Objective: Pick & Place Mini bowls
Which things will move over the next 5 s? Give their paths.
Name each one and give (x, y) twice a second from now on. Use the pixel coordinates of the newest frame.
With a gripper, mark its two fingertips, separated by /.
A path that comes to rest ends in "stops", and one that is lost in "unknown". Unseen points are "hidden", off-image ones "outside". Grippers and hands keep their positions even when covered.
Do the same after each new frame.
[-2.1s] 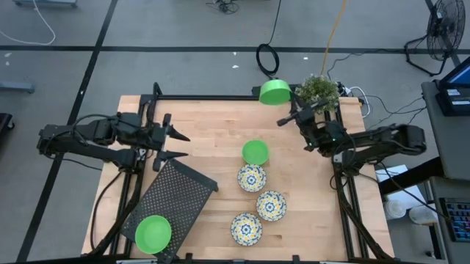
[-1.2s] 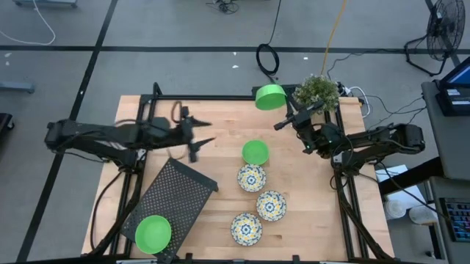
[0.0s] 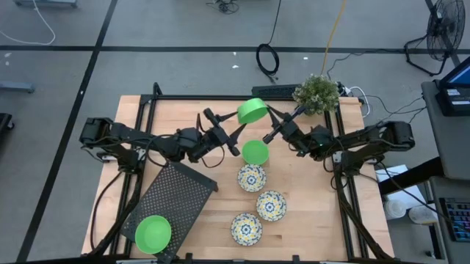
green mini bowl: (252, 111) (249, 110) (248, 109) (247, 109) (240, 111) (220, 113) (188, 93) (152, 70) (156, 86) (153, 108) (155, 169)
robot's left gripper: (238, 112)/(246, 123) (228, 104)/(237, 113) (225, 101)/(235, 110) (233, 107)/(235, 110) (228, 106)/(228, 106) (203, 110)/(203, 110) (184, 110)/(184, 110) (135, 64)/(135, 64) (141, 78)/(141, 78) (143, 94)/(143, 94) (153, 145)/(153, 145)
robot's right gripper: (266, 106)/(266, 106) (264, 108)/(264, 108) (264, 108)/(264, 108) (264, 108)/(264, 108) (259, 112)/(262, 110) (265, 112)/(274, 104) stops

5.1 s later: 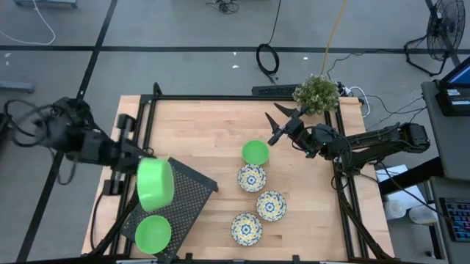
green mini bowl: (155, 183) (166, 191) (170, 206) (167, 217) (158, 226) (149, 233) (148, 240) (150, 238) (153, 237) stops
robot's left gripper: (157, 157)/(157, 158) (170, 168)/(170, 168) (169, 189)/(169, 189) (161, 203)/(161, 203) (148, 214)/(148, 214) (138, 220)/(138, 220) (138, 227)/(139, 227) (141, 226)/(141, 226) (139, 226)/(139, 227) (140, 223)/(141, 223) (140, 223)/(141, 223)
robot's right gripper: (266, 111)/(274, 104) (266, 111)/(274, 104) (265, 112)/(273, 105) (272, 100)/(281, 93) (270, 98)/(278, 90) stops

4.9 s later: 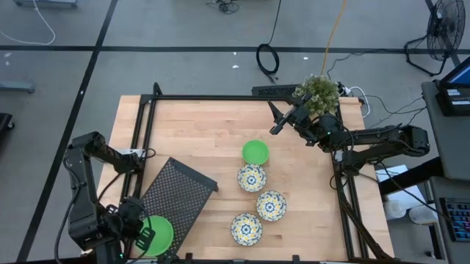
robot's left gripper: (141, 223)/(141, 223) (138, 221)/(145, 225) (143, 213)/(151, 217) (149, 219)/(156, 225) (150, 221)/(157, 227) (150, 224)/(157, 230) (152, 218)/(159, 224) (174, 185)/(178, 194) (209, 187)/(207, 199) (189, 154)/(189, 165) (169, 132)/(169, 142)
robot's right gripper: (268, 99)/(276, 91) (268, 99)/(276, 91) (268, 99)/(276, 91) (268, 99)/(276, 91) (268, 99)/(276, 91) (268, 99)/(276, 91) (268, 99)/(276, 91) (268, 100)/(276, 92) (265, 105)/(272, 97) (262, 119)/(267, 110) (259, 129)/(265, 123)

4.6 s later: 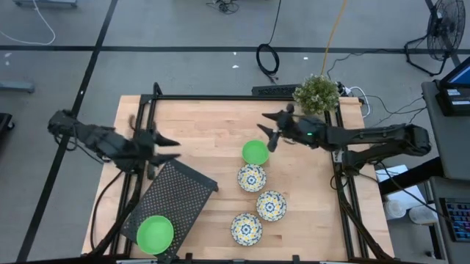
green mini bowl: (256, 153) (256, 153) (256, 153) (257, 153) (260, 153) (266, 153) stops
robot's left gripper: (181, 144)/(181, 154) (170, 133)/(171, 143) (179, 137)/(181, 148) (183, 137)/(184, 148) stops
robot's right gripper: (257, 123)/(262, 114) (259, 132)/(266, 126) (265, 145)/(272, 141) (263, 152)/(269, 148) (269, 151)/(275, 147) (276, 151)/(283, 146) (276, 154)/(282, 149) (276, 153)/(281, 149) (276, 152)/(280, 150) stops

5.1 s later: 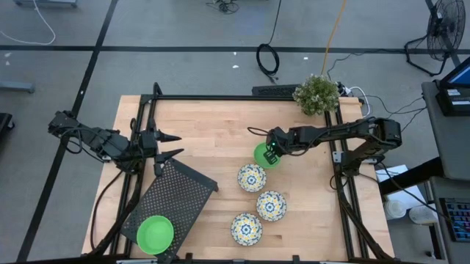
green mini bowl: (267, 155) (266, 153) (264, 143) (262, 134) (260, 125) (265, 120) (258, 120) (250, 118) (248, 119) (245, 120) (242, 119)
robot's left gripper: (183, 139)/(184, 149) (183, 139)/(184, 149) (185, 140)/(187, 150) (189, 141)/(191, 151) (194, 144)/(196, 154) (195, 144)/(198, 155) (206, 145)/(209, 155) (217, 127)/(222, 135) (229, 125)/(234, 133) (229, 119)/(234, 126) (227, 116)/(232, 122)
robot's right gripper: (276, 148)/(276, 148) (275, 144)/(275, 144) (267, 139)/(267, 139) (265, 127)/(265, 127) (270, 117)/(270, 117) (277, 115)/(277, 115) (270, 116)/(270, 116) (263, 113)/(263, 113) (258, 113)/(258, 113) (257, 114)/(257, 114) (254, 116)/(254, 116)

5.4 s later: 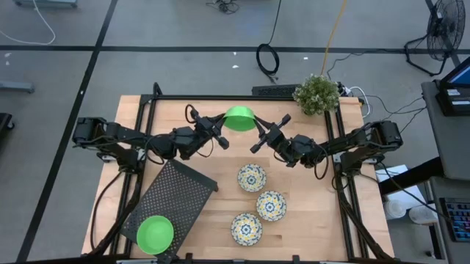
green mini bowl: (239, 119) (236, 124) (233, 130) (215, 137) (190, 144) (167, 196) (156, 218) (150, 225) (148, 230) (150, 232) (152, 233)
robot's left gripper: (227, 116)/(228, 117) (226, 118)/(227, 118) (226, 121)/(226, 121) (212, 129)/(212, 129) (181, 130)/(181, 130) (172, 178)/(172, 178) (158, 200)/(158, 200) (149, 209)/(149, 209) (146, 210)/(146, 211) (147, 215)/(147, 215) (148, 212)/(149, 216)
robot's right gripper: (253, 117)/(254, 117) (247, 128)/(251, 123) (253, 135)/(260, 126) (260, 134)/(266, 125) (260, 133)/(266, 124) (260, 133)/(266, 124) (260, 132)/(266, 123) (260, 129)/(267, 120) stops

